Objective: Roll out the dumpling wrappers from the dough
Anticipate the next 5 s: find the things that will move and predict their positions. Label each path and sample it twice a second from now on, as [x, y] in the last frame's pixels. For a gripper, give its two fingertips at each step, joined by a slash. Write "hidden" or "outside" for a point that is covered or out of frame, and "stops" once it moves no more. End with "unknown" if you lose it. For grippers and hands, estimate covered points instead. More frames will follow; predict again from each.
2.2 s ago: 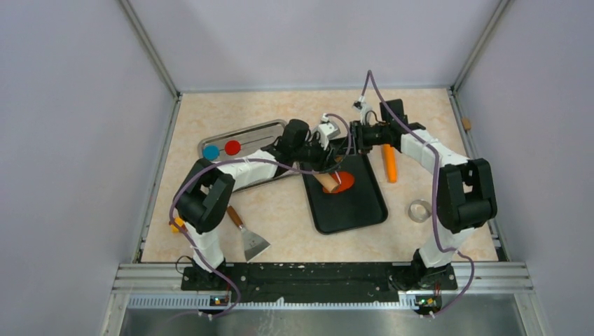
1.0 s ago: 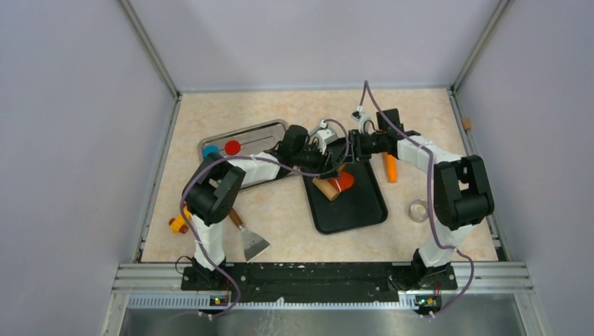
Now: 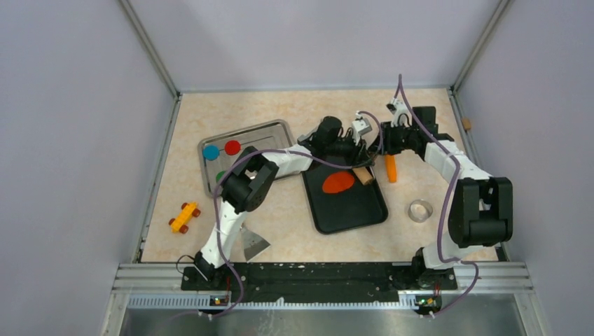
wooden roller: [368, 164] [375, 160] [380, 151] [390, 162] [394, 163] [392, 167] [384, 165] [374, 166] [369, 167] [366, 169] [363, 178]
black tray: [343, 186] [346, 186] [346, 186] [346, 186] [356, 187] [345, 193] stops
orange-red dough: [339, 182] [342, 183] [342, 183] [342, 183] [353, 187] [341, 195] stops
robot's left gripper: [372, 159]/[374, 163] [356, 150]/[362, 158] [317, 133]/[324, 139] [326, 144]/[327, 145] [316, 163]/[316, 163] [294, 195]/[294, 195] [296, 178]/[306, 176] [333, 152]/[339, 167] [374, 148]/[378, 164] [375, 160]/[377, 167] [368, 176]/[369, 182]
robot's right gripper: [368, 150]/[373, 148] [367, 146]/[372, 145] [388, 136]/[394, 134] [396, 146]/[402, 144] [399, 147]/[406, 145] [397, 151]/[404, 150] [392, 148]/[398, 147] [383, 150]/[388, 151] [376, 146]/[380, 147] [375, 150]/[379, 151] [371, 162]/[379, 165]

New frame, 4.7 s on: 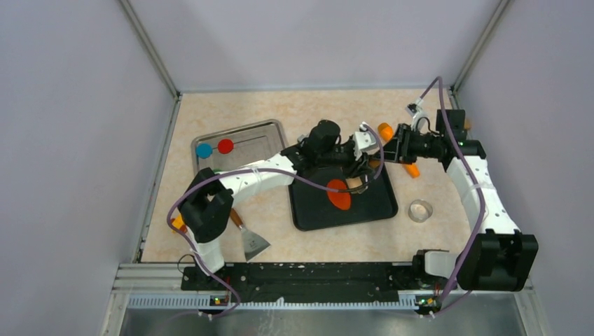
wooden roller: [365, 172] [361, 184] [362, 186] [362, 187] [362, 187] [361, 186] [359, 185] [354, 185] [346, 188] [339, 185] [340, 178]
robot's left gripper: [373, 165]/[375, 171] [368, 177]/[369, 184] [369, 179]/[370, 186] [369, 181]/[371, 188] [369, 182]/[371, 188] [372, 179]/[374, 188] [369, 180]/[371, 186] [362, 179]/[364, 185] [355, 180]/[357, 186] [344, 185]/[346, 191] [352, 169]/[354, 175]
robot's right gripper: [374, 156]/[378, 157] [370, 164]/[377, 166] [371, 171]/[375, 171] [369, 173]/[374, 174] [372, 177]/[376, 177] [371, 176]/[375, 176] [367, 177]/[371, 177] [361, 177]/[365, 177] [356, 179]/[359, 179] [346, 183]/[350, 184] [350, 164]/[354, 164]

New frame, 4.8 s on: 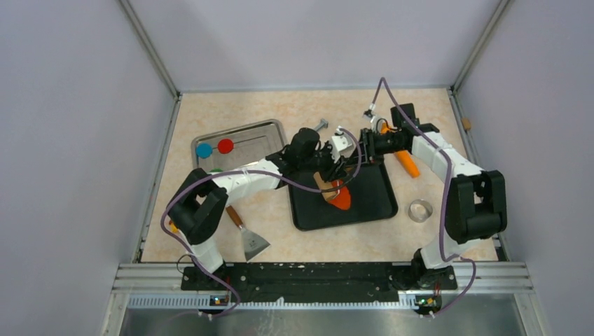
wooden roller: [337, 175] [347, 184] [339, 185] [345, 182] [355, 177] [367, 176] [360, 177] [344, 179] [334, 181] [353, 183] [345, 190]
robot's left gripper: [347, 170]/[349, 175] [354, 179]/[356, 184] [347, 180]/[348, 185] [347, 170]/[349, 176] [364, 172]/[365, 177] [379, 171]/[380, 176] [366, 169]/[368, 174] [350, 171]/[352, 176] [340, 177]/[342, 182] [360, 175]/[362, 180] [353, 184]/[355, 189]
robot's right gripper: [347, 165]/[350, 166] [354, 175]/[358, 176] [348, 176]/[352, 177] [348, 167]/[351, 167] [362, 167]/[366, 167] [375, 166]/[380, 166] [363, 163]/[368, 163] [349, 167]/[354, 167] [341, 173]/[345, 173] [358, 171]/[361, 169] [353, 181]/[356, 179]

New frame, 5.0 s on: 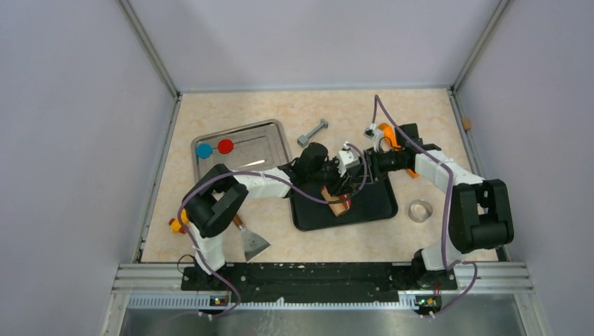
wooden roller: [344, 190] [337, 181] [345, 176] [342, 176] [340, 179] [352, 187] [345, 193] [338, 189] [338, 178] [339, 179] [333, 185]
robot's left gripper: [352, 185]/[354, 190] [343, 182]/[346, 188] [356, 169]/[358, 174] [346, 175]/[348, 180] [349, 170]/[351, 176] [360, 185]/[362, 190] [350, 188]/[352, 193] [345, 191]/[347, 196] [344, 166]/[346, 171] [348, 174]/[350, 179] [337, 183]/[339, 187]
robot's right gripper: [352, 182]/[355, 180] [344, 179]/[347, 177] [352, 164]/[356, 162] [346, 171]/[350, 170] [348, 165]/[351, 164] [358, 181]/[362, 178] [350, 184]/[353, 182] [346, 187]/[348, 184] [342, 161]/[345, 158] [347, 170]/[350, 168] [339, 178]/[342, 177]

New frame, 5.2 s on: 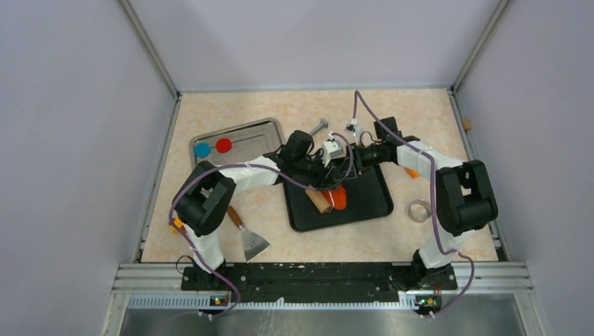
wooden roller: [329, 187] [338, 175] [351, 173] [365, 174] [360, 184] [352, 190] [354, 188] [355, 187] [358, 186] [364, 185] [347, 190]
black tray: [337, 191] [337, 191] [337, 191] [337, 191] [337, 191] [339, 191] [341, 191] [343, 190] [347, 190] [351, 189] [352, 189]
orange-red dough: [332, 194] [332, 194] [332, 194] [332, 194] [332, 194] [334, 194] [336, 194] [338, 193] [341, 192] [346, 191] [346, 191]
robot's left gripper: [335, 183]/[338, 187] [344, 170]/[346, 175] [358, 169]/[360, 173] [373, 166]/[375, 171] [365, 176]/[367, 181] [349, 180]/[351, 185] [351, 183]/[352, 188] [362, 183]/[363, 187] [370, 181]/[371, 185] [372, 180]/[373, 184] [355, 186]/[357, 190]
robot's right gripper: [337, 177]/[340, 176] [344, 165]/[347, 164] [357, 164]/[361, 164] [371, 161]/[375, 161] [361, 170]/[365, 168] [349, 175]/[352, 173] [350, 178]/[354, 177] [361, 178]/[365, 177] [368, 175]/[372, 175] [370, 174]/[374, 173] [355, 181]/[358, 180]

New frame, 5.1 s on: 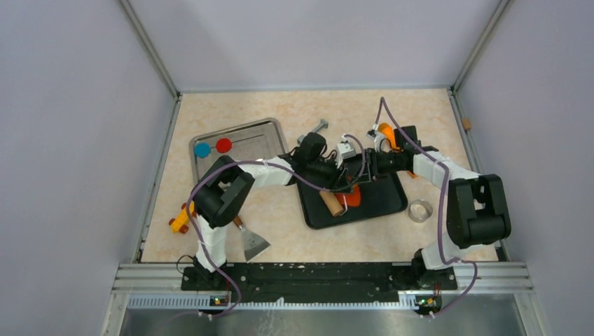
wooden roller: [343, 192] [354, 177] [366, 183] [375, 179] [376, 166] [390, 174] [395, 179] [395, 179] [390, 179] [383, 178] [380, 180]
robot's left gripper: [351, 187]/[352, 191] [362, 173]/[364, 177] [377, 177]/[379, 182] [385, 177]/[386, 181] [362, 151]/[367, 162] [339, 148]/[346, 160] [337, 161]/[339, 164] [306, 186]/[306, 186] [315, 195]/[320, 196] [344, 169]/[351, 183] [385, 167]/[385, 181]
robot's right gripper: [351, 182]/[354, 182] [362, 166]/[365, 167] [377, 172]/[381, 172] [384, 171]/[388, 172] [387, 150]/[391, 150] [402, 160]/[407, 160] [405, 165]/[411, 166] [407, 165]/[412, 165] [403, 164]/[408, 166] [395, 166]/[400, 169] [393, 165]/[396, 167]

